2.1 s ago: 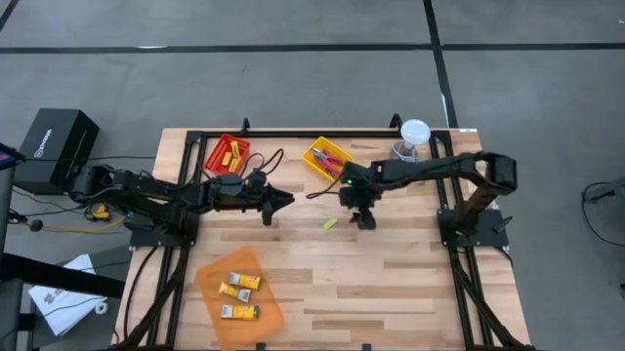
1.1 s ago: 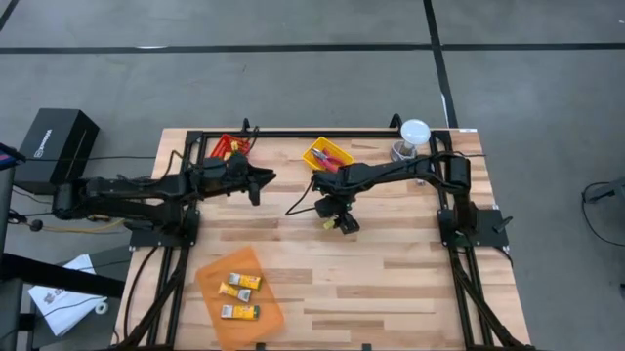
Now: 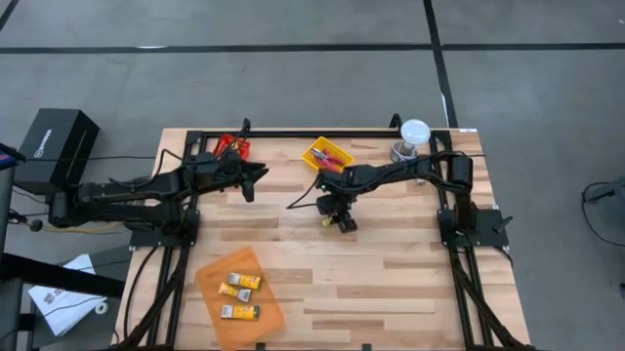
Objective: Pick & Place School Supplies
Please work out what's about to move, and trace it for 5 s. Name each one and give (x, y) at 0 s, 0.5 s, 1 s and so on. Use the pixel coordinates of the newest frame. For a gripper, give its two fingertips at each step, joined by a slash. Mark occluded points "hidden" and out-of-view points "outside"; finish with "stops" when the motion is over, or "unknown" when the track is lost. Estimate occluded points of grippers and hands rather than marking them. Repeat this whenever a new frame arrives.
robot's left gripper: (266, 165)/(268, 169) (266, 165)/(268, 169) (266, 164)/(269, 168) (269, 168)/(271, 172) (290, 195)/(293, 203) (317, 203)/(319, 214) (314, 210)/(316, 220) (315, 215)/(317, 225) (320, 218)/(323, 227) (321, 220)/(321, 221) (318, 215)/(318, 215)
robot's right gripper: (334, 228)/(332, 222) (328, 226)/(328, 225) (320, 215)/(320, 214) (304, 198)/(304, 198) (312, 170)/(310, 162) (321, 166)/(318, 152) (325, 164)/(322, 152) (323, 161)/(320, 149) stops

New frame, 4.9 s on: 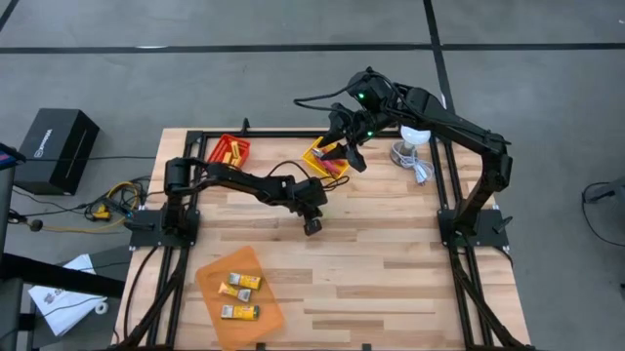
robot's left gripper: (320, 215)/(320, 215) (315, 206)/(315, 206) (311, 212)/(311, 212) (307, 219)/(307, 219) (307, 228)/(307, 228) (301, 222)/(301, 222) (305, 219)/(305, 219) (309, 218)/(309, 218) (312, 214)/(312, 214) (301, 193)/(301, 193) (293, 210)/(293, 210)
robot's right gripper: (321, 159)/(319, 149) (320, 159)/(317, 149) (336, 168)/(334, 160) (354, 202)/(354, 196) (343, 210)/(343, 210) (331, 217)/(331, 217) (325, 212)/(325, 212) stops

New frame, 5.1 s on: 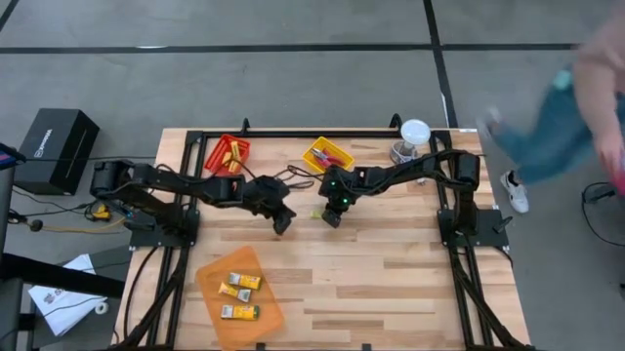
small yellow eraser: (319, 213) (319, 213) (319, 213) (319, 213) (319, 213) (319, 213) (319, 213) (319, 213) (318, 213) (305, 193) (276, 167)
robot's left gripper: (296, 213)/(296, 213) (301, 205)/(304, 207) (311, 213)/(316, 213) (307, 211)/(315, 212) (309, 212)/(316, 212) (311, 213)/(319, 213) (315, 212)/(319, 212) (316, 213)/(316, 213) (315, 214)/(315, 214) (310, 192)/(310, 192) (275, 162)/(275, 162)
robot's right gripper: (323, 216)/(323, 216) (324, 215)/(324, 215) (324, 214)/(324, 214) (323, 214)/(323, 214) (323, 213)/(323, 213) (322, 213)/(322, 213) (322, 213)/(322, 213) (322, 213)/(322, 213) (317, 221)/(319, 215) (321, 205)/(322, 198) (319, 189)/(319, 183)

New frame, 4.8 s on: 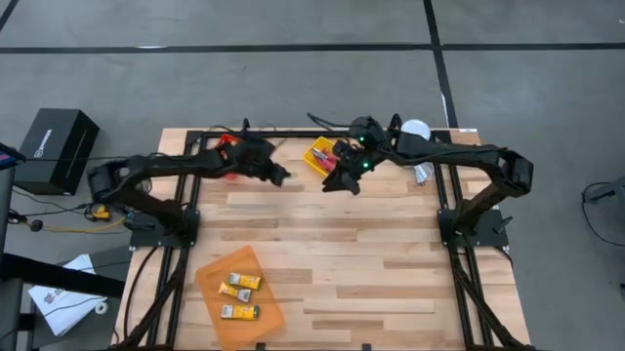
small yellow eraser: (291, 176) (254, 153) (239, 159) (233, 162) stops
robot's left gripper: (290, 175)/(290, 175) (253, 154)/(253, 154) (226, 148)/(226, 148) (226, 150)/(227, 150) (223, 148)/(230, 150) (245, 135)/(247, 137) (175, 151)/(169, 157) (158, 160)/(150, 166) (145, 197)/(138, 205) (198, 195)/(193, 202) (224, 202)/(219, 207)
robot's right gripper: (323, 192)/(323, 186) (315, 188)/(315, 183) (312, 184)/(312, 179) (309, 177)/(309, 172) (309, 170)/(309, 165) (317, 147)/(312, 140) (371, 162)/(366, 155) (383, 180)/(378, 174) (431, 197)/(424, 188) (442, 214)/(435, 206) (408, 229)/(403, 223)

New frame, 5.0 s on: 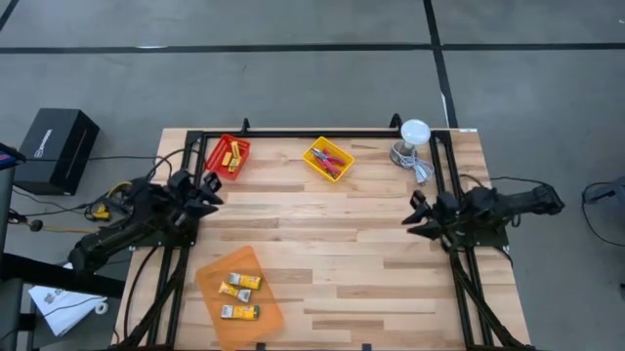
robot's left gripper: (224, 202)/(219, 207) (240, 198)/(237, 203) (247, 192)/(247, 198) (241, 222)/(237, 228) (231, 227)/(227, 233) (231, 227)/(227, 233) (227, 236)/(221, 242) (224, 241)/(218, 247) (235, 183)/(237, 189) stops
robot's right gripper: (408, 229)/(403, 223) (400, 239)/(396, 233) stops

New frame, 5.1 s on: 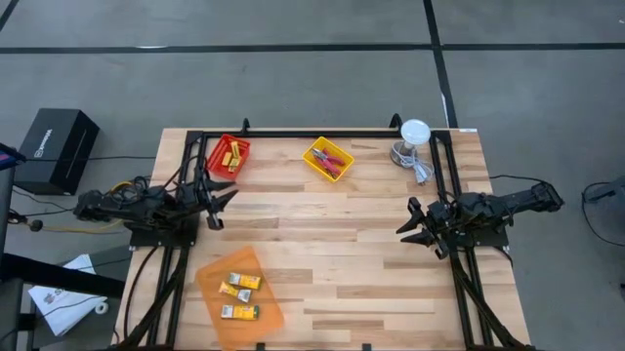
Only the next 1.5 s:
robot's left gripper: (237, 184)/(238, 190) (243, 188)/(245, 194) (248, 191)/(249, 198) (250, 193)/(251, 200)

